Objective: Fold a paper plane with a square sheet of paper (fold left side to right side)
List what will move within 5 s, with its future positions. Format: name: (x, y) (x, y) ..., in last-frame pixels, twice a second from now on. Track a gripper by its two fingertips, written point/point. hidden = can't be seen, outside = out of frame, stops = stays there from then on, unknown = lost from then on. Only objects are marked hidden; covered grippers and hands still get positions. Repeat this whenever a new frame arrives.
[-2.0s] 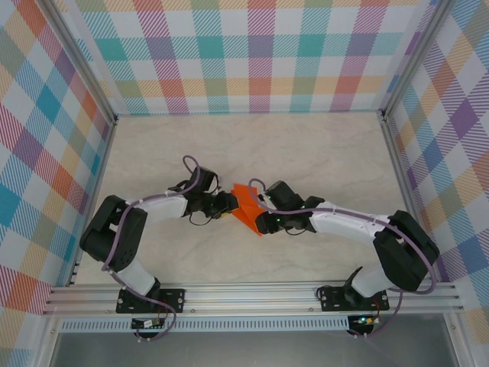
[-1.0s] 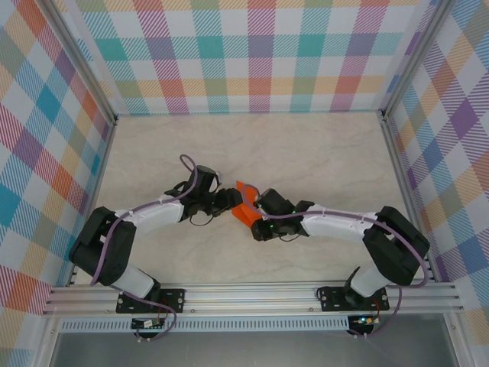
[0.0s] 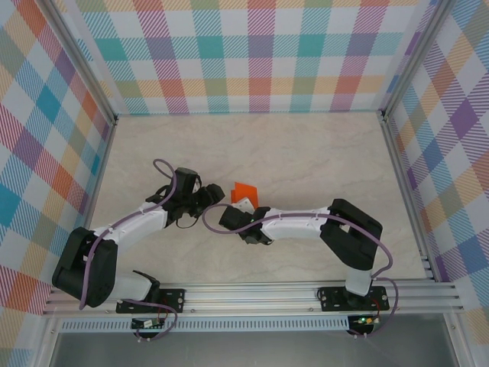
robot's left gripper: (208, 205)/(221, 195) (206, 206)/(219, 196) (205, 206)/(219, 196) (208, 206)/(221, 197) (226, 214)/(233, 209) (234, 211)/(240, 207) (237, 210)/(243, 206) (238, 209)/(244, 205) (238, 209)/(244, 205) (238, 209)/(244, 205) (235, 206)/(241, 202)
robot's right gripper: (253, 227)/(259, 223) (256, 228)/(259, 226) (252, 230)/(254, 229) (252, 230)/(254, 229) (251, 230)/(253, 230) (251, 230)/(253, 230) (249, 231)/(253, 229) (252, 220)/(260, 218) (245, 221)/(254, 219) (244, 218)/(250, 217) (246, 217)/(246, 217)

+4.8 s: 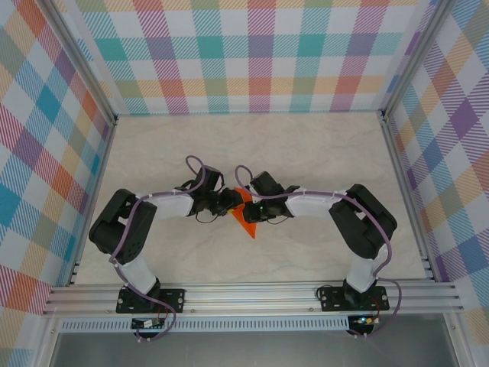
robot's right gripper: (245, 217)/(246, 217) (246, 219)/(246, 219) (247, 219)/(247, 219) (249, 217)/(249, 217) (248, 216)/(248, 216) (249, 217)/(249, 217) (249, 218)/(250, 218) (247, 218)/(250, 219) (254, 206)/(258, 208) (253, 203)/(258, 206) (250, 204)/(254, 206)

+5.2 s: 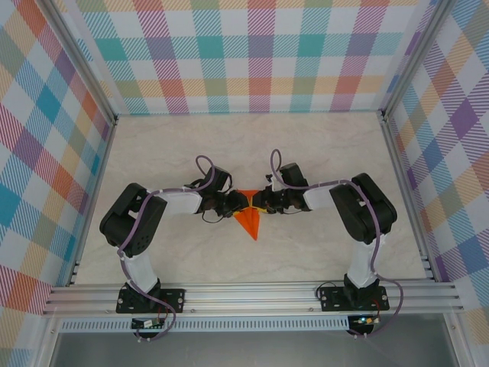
robot's left gripper: (242, 210)/(248, 207) (242, 210)/(248, 207) (242, 210)/(248, 207) (242, 210)/(248, 207) (242, 210)/(248, 207) (246, 199)/(249, 198) (250, 200)/(253, 199) (249, 204)/(252, 202) stops
robot's right gripper: (250, 205)/(253, 207) (255, 209)/(256, 209) (257, 208)/(257, 208) (256, 207)/(256, 207) (257, 209)/(257, 209) (256, 209)/(256, 209) (256, 209)/(256, 209) (256, 209)/(257, 209) (254, 206)/(258, 206) (244, 228)/(248, 228) (245, 228)/(249, 228)

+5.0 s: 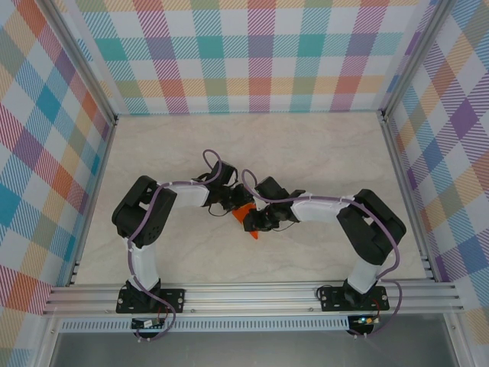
robot's left gripper: (249, 204)/(251, 202) (249, 204)/(251, 202) (249, 204)/(251, 202) (249, 204)/(251, 202) (249, 204)/(251, 203) (249, 204)/(251, 203) (249, 204)/(251, 203) (249, 204)/(251, 203) (247, 202)/(250, 200) (242, 185)/(244, 184) (230, 182)/(233, 181)
robot's right gripper: (245, 228)/(249, 228) (245, 229)/(249, 229) (246, 230)/(249, 230) (247, 232)/(250, 232) (249, 236)/(251, 236) (252, 240)/(255, 240) (255, 232)/(257, 232) (253, 229)/(255, 229) stops

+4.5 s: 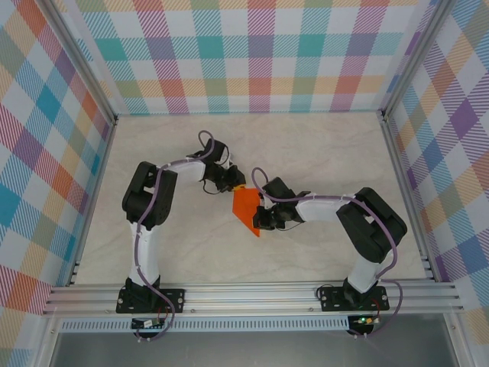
orange folded paper: (248, 208) (248, 208) (248, 207) (248, 208) (248, 208) (249, 208) (250, 209) (251, 209) (252, 208) (252, 202) (252, 181)
robot's left gripper: (242, 186)/(244, 184) (229, 182)/(232, 181) (249, 210)/(250, 210) (254, 212)/(255, 212) (254, 211)/(255, 211) (252, 204)/(252, 204) (241, 182)/(248, 179) (242, 200)/(250, 196) (254, 197)/(257, 195) (258, 191)/(258, 191) (254, 155)/(254, 155)
robot's right gripper: (255, 227)/(255, 227) (255, 227)/(255, 227) (255, 227)/(255, 227) (255, 227)/(255, 227) (255, 227)/(256, 227) (255, 227)/(256, 227) (255, 222)/(263, 222) (271, 217)/(290, 214) (279, 219)/(299, 219) (279, 216)/(295, 220) (274, 203)/(281, 206)

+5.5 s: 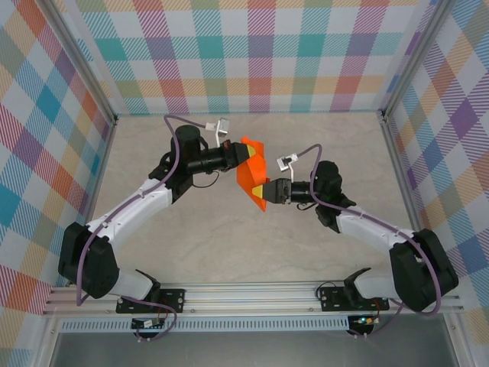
orange folded paper: (252, 172) (252, 172) (255, 175) (257, 191) (260, 208) (263, 211) (264, 212) (264, 212) (265, 213) stops
robot's left gripper: (255, 152)/(255, 152) (256, 152)/(256, 152) (235, 158)/(248, 156) (156, 175)/(178, 167) (139, 183)/(161, 172) (148, 184)/(174, 172) (200, 192)/(218, 181) (241, 205)/(256, 196) (256, 200)/(259, 198) (254, 201)/(254, 201) (257, 203)/(257, 203)
robot's right gripper: (254, 190)/(256, 190) (251, 185)/(252, 186) (255, 190)/(257, 190) (272, 204)/(274, 203) (272, 212)/(274, 208) (264, 229)/(274, 214) (273, 213)/(300, 203) (290, 204)/(312, 208) (292, 202)/(311, 209) (279, 205)/(292, 210) (272, 201)/(279, 205)

